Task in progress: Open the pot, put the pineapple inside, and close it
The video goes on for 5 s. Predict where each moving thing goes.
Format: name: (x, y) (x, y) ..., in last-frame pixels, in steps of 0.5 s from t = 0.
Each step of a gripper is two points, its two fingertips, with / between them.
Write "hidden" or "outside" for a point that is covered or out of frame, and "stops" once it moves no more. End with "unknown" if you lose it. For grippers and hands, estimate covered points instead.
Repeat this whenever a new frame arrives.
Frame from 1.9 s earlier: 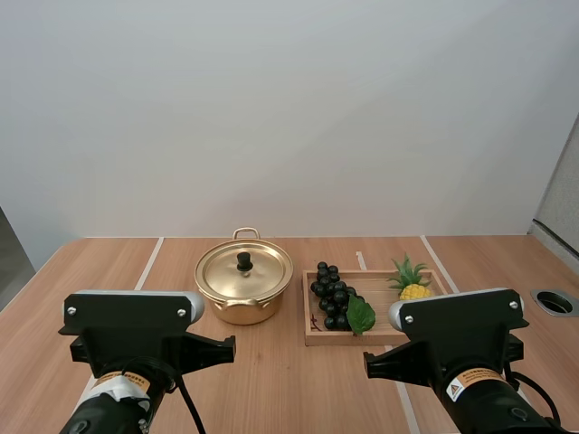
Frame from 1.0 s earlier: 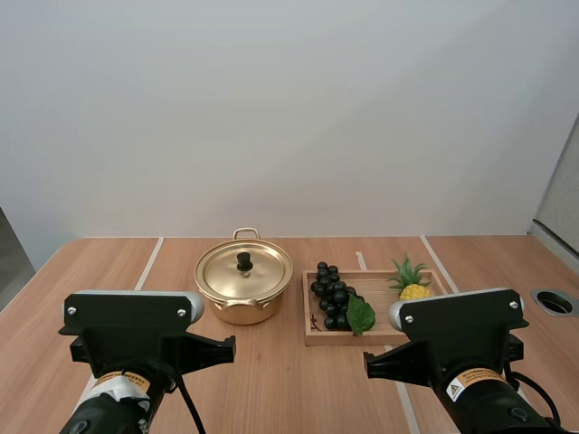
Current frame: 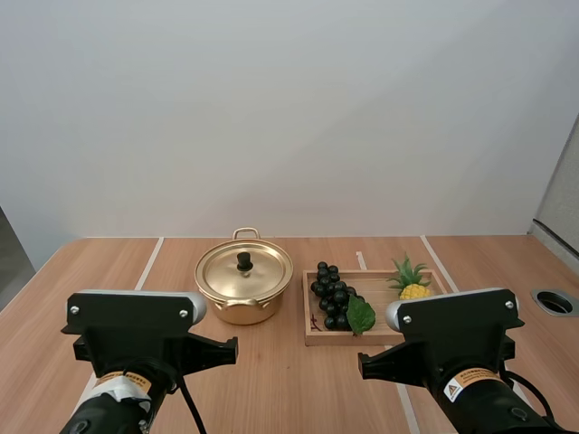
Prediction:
robot's left gripper: (182, 309)/(182, 309) (184, 307)/(184, 307) (180, 297)/(180, 297) (152, 235)/(152, 235) (71, 51)/(71, 51) outside (190, 37)/(190, 37) (222, 133)/(222, 133) (213, 169)/(248, 181) (222, 211)/(257, 220) (228, 239)/(261, 245)
robot's right gripper: (408, 324)/(408, 324) (404, 322)/(404, 322) (465, 172)/(465, 172) (462, 144)/(462, 144) (480, 57)/(480, 57) (450, 115)/(450, 115) (473, 135)/(474, 135) (462, 159)/(462, 159) (429, 198)/(464, 185) (421, 268)/(456, 256) (415, 265)/(451, 253)

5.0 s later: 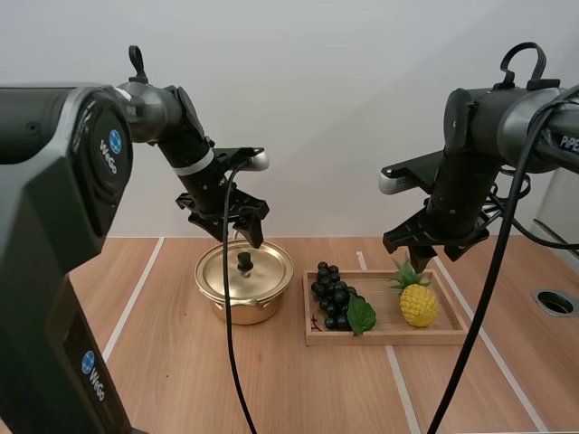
gold pot lid with black knob: (244, 269) (244, 269) (244, 269) (244, 269) (245, 252) (246, 223) (241, 187) (227, 141) (221, 123) stops
robot's left gripper: (228, 239)/(261, 245) (232, 251)/(264, 256) (232, 261)/(264, 266) (235, 260)/(266, 265) (245, 267)/(259, 269) (247, 262)/(259, 264) (237, 150)/(252, 155) (217, 108)/(232, 118) stops
robot's right gripper: (415, 265)/(451, 253) (412, 271)/(447, 260) (412, 272)/(446, 261) (412, 272)/(445, 261) (412, 272)/(445, 261) (410, 271)/(444, 261) (400, 264)/(441, 253) (400, 292)/(439, 282) (397, 310)/(434, 300) (397, 315)/(433, 304) (396, 319)/(430, 308)

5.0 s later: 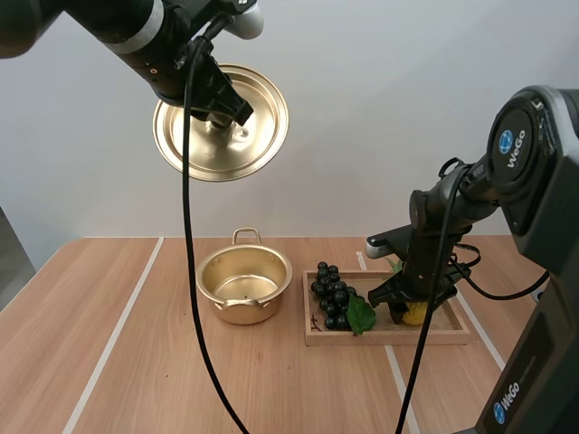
gold pot lid with black knob: (221, 123) (221, 122) (208, 43) hidden hidden hidden hidden hidden hidden hidden hidden
yellow toy pineapple: (412, 294) (413, 288) (426, 170) (364, 184) (302, 198) (240, 212) (242, 241) (245, 265) (236, 277) (239, 280) (247, 284)
robot's left gripper: (216, 108)/(231, 118) (215, 106)/(231, 116) (199, 24)/(219, 39) outside outside outside outside outside outside outside outside
robot's right gripper: (396, 319)/(430, 308) (397, 313)/(431, 302) (407, 198)/(444, 184) (370, 114)/(410, 103) (276, 166)/(308, 153) (231, 237)/(259, 221) (234, 267)/(260, 252) (236, 289)/(262, 274) (225, 303)/(249, 285) (231, 311)/(254, 292) (228, 307)/(254, 285)

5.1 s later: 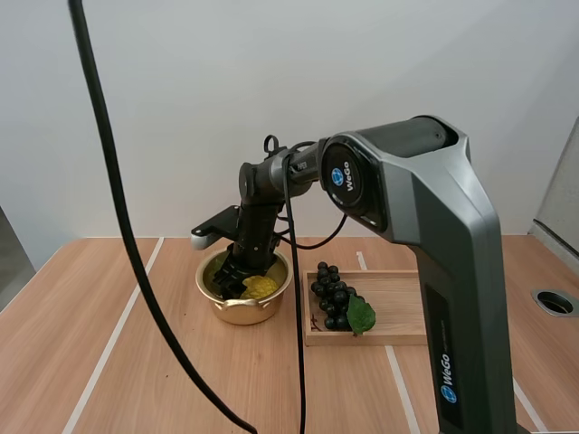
gold pot lid with black knob: hidden hidden hidden hidden hidden hidden (181, 63) (213, 159) (234, 227) (240, 255) (243, 263)
robot's left gripper: outside outside outside outside outside outside (181, 78)/(202, 88) (223, 178)/(238, 184) (234, 229)/(248, 233) (235, 242)/(247, 246) (239, 253)/(251, 258)
robot's right gripper: (227, 305)/(253, 283) (213, 234)/(241, 213) (249, 166)/(281, 141) (349, 105)/(393, 84) (413, 97)/(467, 84) (433, 112)/(435, 111) (429, 158)/(430, 158) (437, 196)/(437, 196) (432, 217)/(432, 217) stops

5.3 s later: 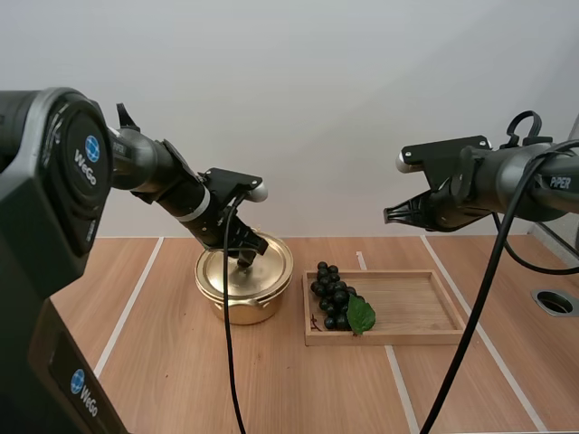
robot's left gripper: (242, 254)/(256, 260) (235, 251)/(264, 262) (242, 185)/(249, 189) (186, 123)/(186, 123) (202, 141)/(202, 141) (200, 178)/(200, 178) (172, 216)/(172, 216) (167, 265)/(167, 265) (178, 313)/(178, 313) (185, 311)/(185, 311) (185, 310)/(185, 310)
robot's right gripper: (432, 218)/(432, 218) (432, 218)/(432, 218) (435, 208)/(435, 208) (463, 135)/(463, 134) (462, 92)/(462, 92) (389, 150)/(389, 150) (431, 155)/(431, 155) (430, 188)/(430, 188) (413, 282)/(413, 282) (404, 325)/(405, 325) (379, 332)/(419, 323)

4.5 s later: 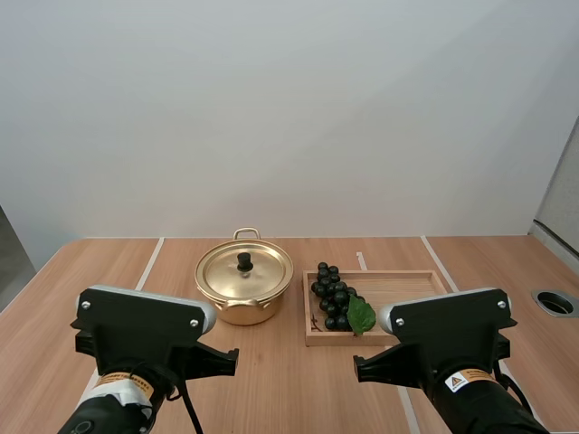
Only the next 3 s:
robot's left gripper: (185, 311)/(185, 311) (185, 310)/(185, 310) (185, 310)/(185, 310) (173, 309)/(173, 309) stops
robot's right gripper: (404, 325)/(405, 325) (379, 332)/(419, 323) (392, 327)/(393, 327) (401, 322)/(401, 322) (406, 321)/(407, 321) stops

